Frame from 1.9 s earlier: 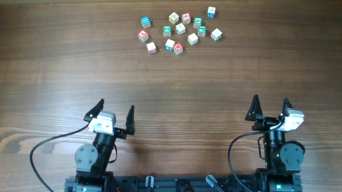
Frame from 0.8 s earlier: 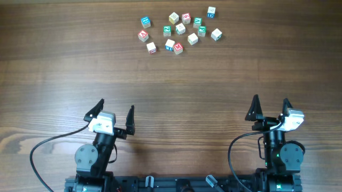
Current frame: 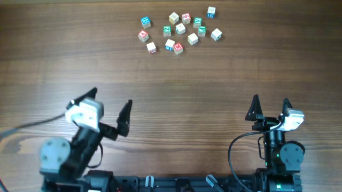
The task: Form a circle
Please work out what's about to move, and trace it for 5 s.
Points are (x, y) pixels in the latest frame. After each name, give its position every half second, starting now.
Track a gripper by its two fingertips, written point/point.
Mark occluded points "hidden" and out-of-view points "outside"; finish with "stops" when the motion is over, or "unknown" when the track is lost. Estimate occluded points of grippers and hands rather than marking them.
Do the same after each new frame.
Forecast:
robot's left gripper: (97, 90)/(130, 102) (118, 7)/(148, 16) (152, 16)/(173, 23) (162, 27)/(183, 33) (155, 29)/(174, 33) (161, 24)/(178, 26) (168, 28)/(172, 28) (125, 54)/(131, 54) (141, 91)/(146, 91) (120, 90)/(138, 85) (117, 92)/(140, 84)
robot's right gripper: (256, 95)/(284, 98) (256, 95)/(284, 98) (256, 95)/(284, 98) (256, 95)/(284, 98) (256, 95)/(284, 98) (256, 95)/(284, 98) (256, 95)/(284, 98) (257, 94)/(285, 97) (245, 96)/(246, 105) (226, 97)/(234, 103) (191, 46)/(213, 48)

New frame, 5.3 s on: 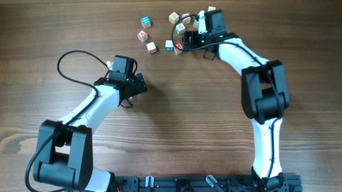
green Z letter block: (128, 94) (128, 94) (128, 94) (128, 94) (128, 94) (127, 94) (123, 89) (120, 86) stops
white picture block: hidden hidden (193, 46) (176, 71) (151, 92) (137, 111) hidden hidden hidden (141, 83) (141, 83)
robot's left gripper: (118, 92)/(140, 84) (118, 92)/(140, 84) (118, 90)/(141, 83) (100, 96)/(124, 86) (52, 107)/(66, 82) (51, 107)/(66, 83) (50, 108)/(65, 83) (50, 108)/(65, 83) (50, 108)/(65, 83) (50, 108)/(65, 83) (64, 99)/(78, 77)
robot's right gripper: (183, 39)/(203, 37) (187, 36)/(193, 35) (188, 39)/(194, 39) (170, 66)/(176, 66) (145, 88)/(150, 86) (133, 113)/(138, 111) (124, 94)/(129, 90) (123, 89)/(128, 86) (137, 81)/(142, 77) (135, 66)/(156, 56) (167, 31)/(189, 28)

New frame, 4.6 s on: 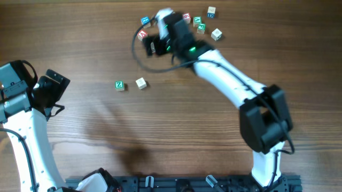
red M letter block: hidden (178, 49) hidden (175, 82) (169, 96) (149, 108) (144, 112) stops
robot's left gripper: (49, 106)/(63, 81) (69, 98)/(84, 76) (77, 91)/(82, 86) (95, 82)/(95, 82) (111, 83)/(111, 83) (119, 82)/(119, 82) stops
robot's right gripper: (142, 42)/(165, 35) (168, 42)/(190, 36) (179, 54)/(182, 52) (176, 76)/(180, 75) (168, 101)/(172, 100) (148, 112)/(152, 111) (139, 109)/(156, 101) (155, 85)/(166, 83) (153, 79)/(153, 79) (148, 78)/(149, 78) (145, 80)/(145, 80)

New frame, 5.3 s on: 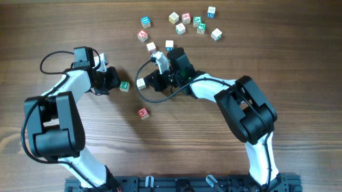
robot's left gripper: (120, 82)/(120, 82) (119, 82)/(120, 82) (119, 81)/(120, 81) (119, 81)/(119, 81) (119, 81)/(119, 81) (119, 81)/(119, 81) (119, 81)/(119, 81) (119, 81)/(119, 81) (118, 80)/(119, 80) (118, 80)/(119, 79) (116, 74)/(117, 73)

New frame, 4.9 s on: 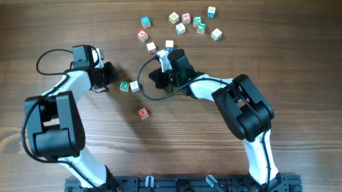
robot's left gripper: (116, 75)/(117, 74) (122, 73)/(122, 73) (122, 77)/(122, 77) (123, 77)/(123, 77) (124, 78)/(124, 78) (124, 77)/(124, 77) (124, 77)/(124, 77) (121, 75)/(121, 75) (121, 79)/(121, 79) (123, 79)/(123, 79) (124, 77)/(124, 77)

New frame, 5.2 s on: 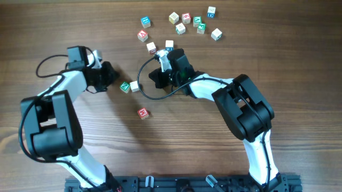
robot's left gripper: (120, 75)/(120, 75) (112, 78)/(112, 78) (118, 80)/(118, 80) (125, 82)/(125, 82) (127, 89)/(127, 89) (121, 91)/(121, 91) (124, 92)/(124, 92) (130, 90)/(130, 90) stops
robot's right gripper: (151, 76)/(151, 76) (150, 76)/(151, 76) (150, 76)/(151, 76) (150, 76)/(151, 76) (150, 76)/(151, 76) (152, 76)/(152, 76) (180, 64)/(180, 64) stops

